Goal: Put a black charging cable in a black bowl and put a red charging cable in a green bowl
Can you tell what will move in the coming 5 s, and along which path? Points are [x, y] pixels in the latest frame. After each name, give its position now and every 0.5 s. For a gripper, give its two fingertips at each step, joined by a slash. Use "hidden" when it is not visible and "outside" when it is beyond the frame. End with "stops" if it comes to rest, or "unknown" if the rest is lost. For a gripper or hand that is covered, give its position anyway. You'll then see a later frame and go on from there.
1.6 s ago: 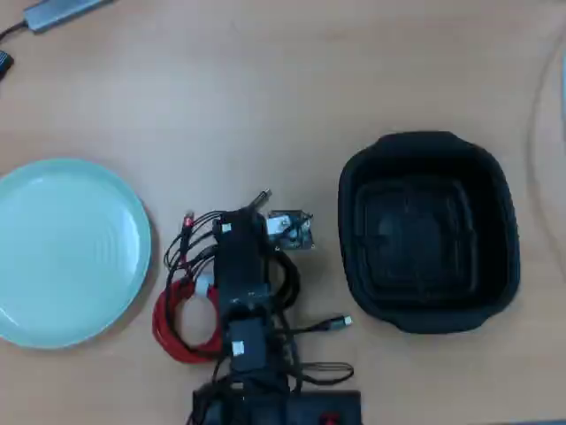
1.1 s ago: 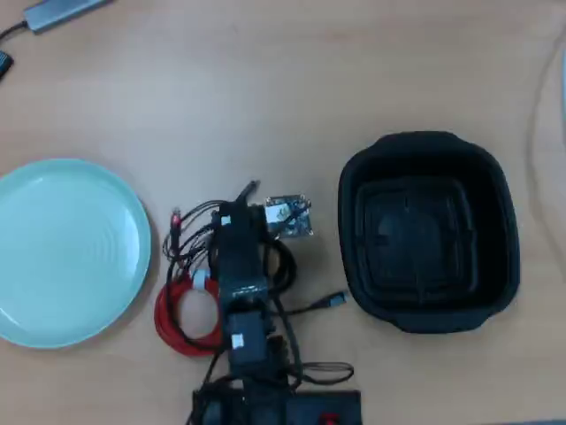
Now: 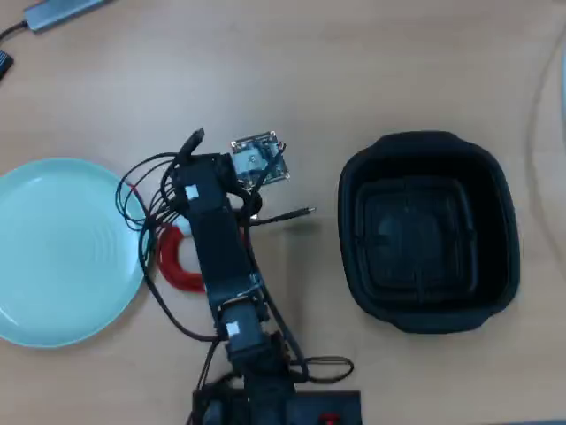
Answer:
black coiled charging cable: [227, 200] [250, 192] [272, 183] [298, 180] [328, 187] [363, 206] [381, 221] [383, 232] stops
black square bowl: [429, 232] [430, 232] [430, 232] [431, 232] [431, 232] [431, 232] [417, 236] stops
gripper: [205, 184]/[205, 184] [201, 157]/[201, 157] [280, 147]/[280, 147] [256, 137]/[256, 137] [331, 150]/[331, 150] [386, 205]/[386, 205] [396, 209]/[396, 209] [413, 179]/[384, 214] [254, 110]/[257, 163] [179, 170]/[198, 215] [199, 218]/[215, 261]

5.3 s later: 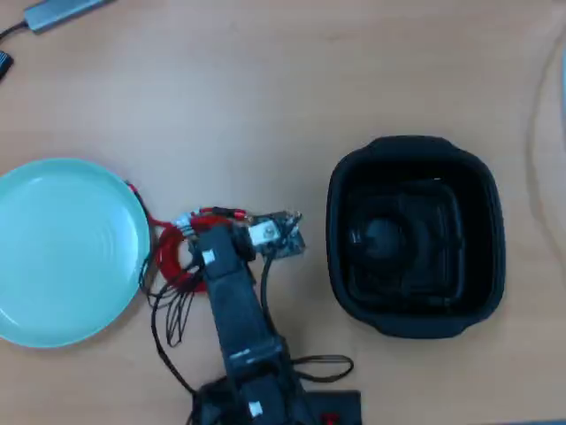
red coiled charging cable: [199, 247] [199, 247] [199, 247] [203, 253] [187, 231] [152, 221] [102, 229] [72, 247] [74, 264] stops
gripper: [216, 240]/[236, 283] [193, 250]/[219, 290] [198, 266]/[223, 301] [223, 292]/[224, 295] [209, 266]/[210, 268] [173, 241]/[175, 243] [89, 248]/[90, 249] [58, 256]/[71, 262] [53, 256]/[79, 268] [142, 174]/[159, 198] [215, 176]/[221, 198]

